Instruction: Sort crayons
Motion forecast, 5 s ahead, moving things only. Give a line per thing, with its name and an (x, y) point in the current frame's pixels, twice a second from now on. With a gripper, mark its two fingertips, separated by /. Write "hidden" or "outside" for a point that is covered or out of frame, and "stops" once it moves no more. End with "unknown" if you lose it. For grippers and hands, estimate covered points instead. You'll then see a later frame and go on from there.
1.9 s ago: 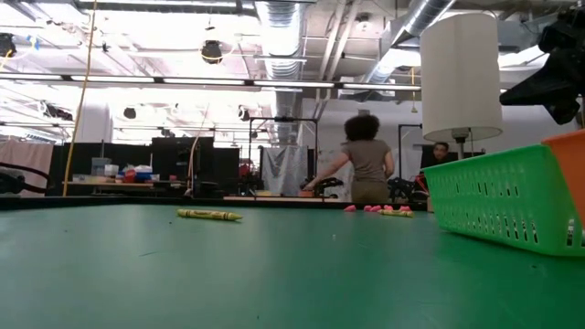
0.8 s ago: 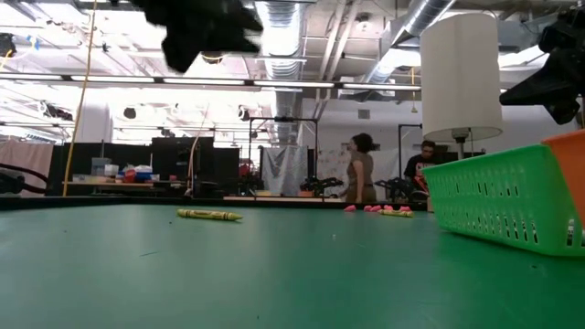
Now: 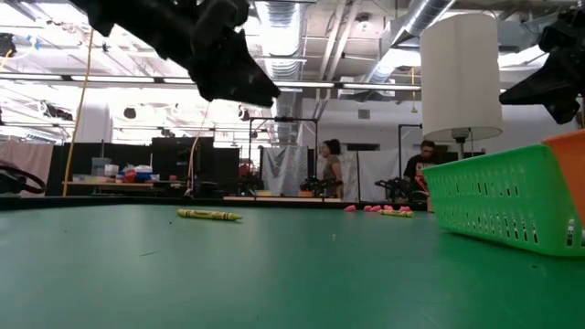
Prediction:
yellow crayon: (205, 214) (205, 214) (208, 214) (212, 214) (226, 213) (237, 213) (240, 212) (240, 212) hidden hidden hidden
robot's left gripper: (275, 96)/(281, 88) (256, 169)/(257, 171) (223, 195)/(218, 203) (213, 198)/(206, 208) (222, 195)/(217, 205) (236, 195)/(231, 200) (238, 222)/(232, 228) (231, 225)/(231, 225) (280, 186)/(280, 186) (391, 5)/(392, 5) outside

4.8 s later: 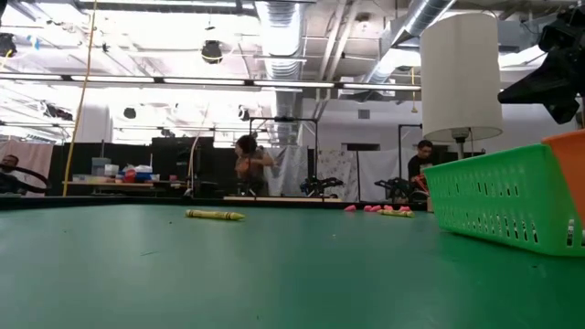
robot's left gripper: outside outside outside outside (408, 107)/(418, 101) (372, 117)/(375, 115) (366, 100)/(369, 96) outside outside (274, 0)/outside outside
robot's right gripper: (500, 95)/(500, 95) (502, 96)/(502, 96) (503, 98)/(503, 98) (503, 97)/(503, 97) (503, 98)/(503, 98) (503, 99)/(503, 99) (501, 90)/(501, 90) (482, 43)/(482, 43) (473, 72)/(473, 72) (434, 151)/(434, 151) (413, 195)/(413, 195)

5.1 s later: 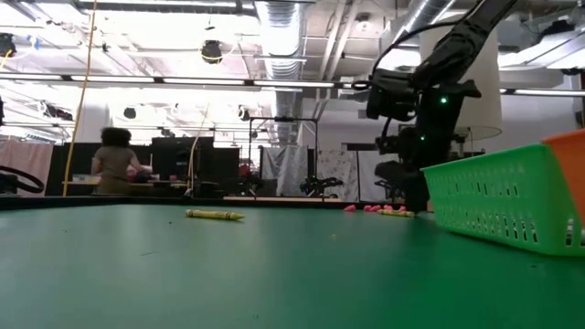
yellow crayon: (215, 215) (215, 215) (215, 215) (215, 215) (215, 215) (209, 213) (209, 215) (177, 212) (3, 205) stops
yellow crayon: (396, 213) (359, 214) (309, 215) (272, 216) (242, 217) (250, 216) (257, 216) (260, 214) (303, 184) (375, 112) hidden
robot's left gripper: outside outside (246, 26)/(246, 20) (258, 123)/(251, 122) (264, 169)/(247, 174) (256, 209)/(232, 215) (259, 218)/(239, 225) (253, 222)/(249, 222) (285, 202)/(284, 202) (380, 105)/(380, 104) outside
robot's right gripper: (411, 203)/(411, 203) (372, 199)/(372, 199) (385, 109)/(385, 109) (449, 24)/(449, 24) (455, 35)/(455, 35) (454, 37)/(454, 37) (454, 38)/(454, 38) (454, 38)/(454, 38) (454, 38)/(454, 38) (459, 31)/(459, 31) (457, 29)/(457, 29)

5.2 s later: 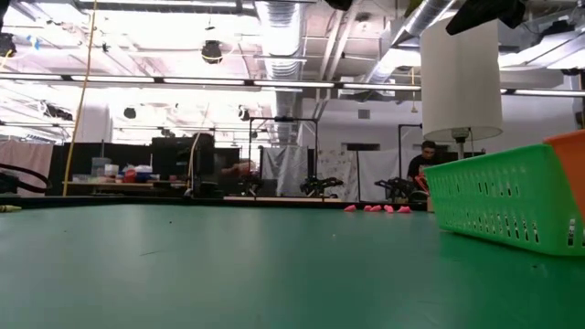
robot's left gripper: outside outside outside (324, 65)/(325, 65) (190, 88)/(190, 88) (67, 162)/(67, 162) (62, 168)/(62, 168) (15, 154)/(15, 154) outside outside outside
robot's right gripper: (456, 28)/(456, 28) (460, 25)/(460, 25) (464, 27)/(464, 27) (471, 36)/(471, 36) (472, 37)/(472, 37) stops

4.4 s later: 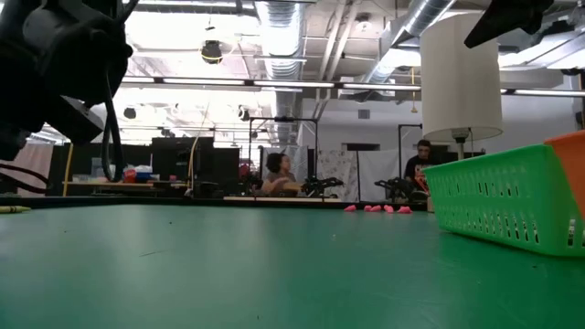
yellow crayon: (7, 209) (7, 209) (7, 209) (12, 210) (47, 214) (108, 214) (134, 212) (149, 212) (160, 211) stops
robot's left gripper: outside outside outside outside (2, 218)/(2, 218) (98, 181)/(98, 181) (153, 167)/(140, 173) (171, 195)/(150, 200) (159, 217)/(139, 220) (157, 222)/(151, 223) (158, 221)/(157, 221)

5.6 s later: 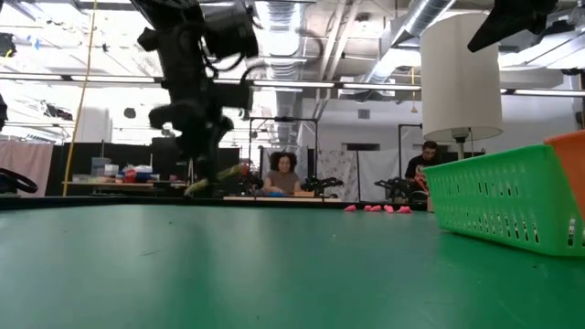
yellow crayon: (213, 180) (329, 48) hidden hidden hidden hidden hidden hidden hidden hidden hidden
robot's left gripper: (209, 186)/(209, 186) (322, 71)/(322, 71) outside outside outside outside outside outside outside outside outside
robot's right gripper: (477, 46)/(477, 46) (478, 40)/(478, 40) (477, 38)/(477, 38) (478, 38)/(478, 38) (479, 39)/(479, 39) (481, 41)/(481, 41) (482, 40)/(482, 40) outside outside outside outside

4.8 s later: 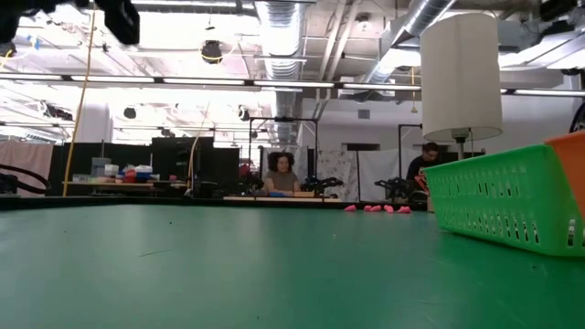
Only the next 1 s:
robot's left gripper: outside outside (147, 31)/(143, 24)

